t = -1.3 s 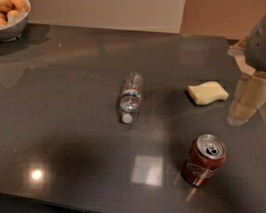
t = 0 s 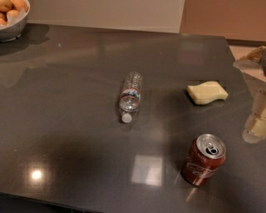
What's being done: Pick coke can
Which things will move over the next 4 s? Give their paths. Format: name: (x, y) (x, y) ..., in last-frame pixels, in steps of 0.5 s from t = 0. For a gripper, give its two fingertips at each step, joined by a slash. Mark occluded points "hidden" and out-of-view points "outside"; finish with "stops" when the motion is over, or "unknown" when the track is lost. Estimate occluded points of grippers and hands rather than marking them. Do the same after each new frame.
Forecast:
red coke can: (204, 160) (204, 160) (204, 160) (204, 160) (204, 160) (204, 160) (204, 160) (206, 154) (211, 141)
robot gripper: (234, 64)/(249, 140) (228, 84)/(247, 165) (220, 99)/(240, 184) (211, 109)/(230, 197) (204, 113)/(222, 201) (198, 121)/(213, 196) (194, 136)/(200, 175) (196, 130)/(201, 165) (201, 117)/(206, 150)

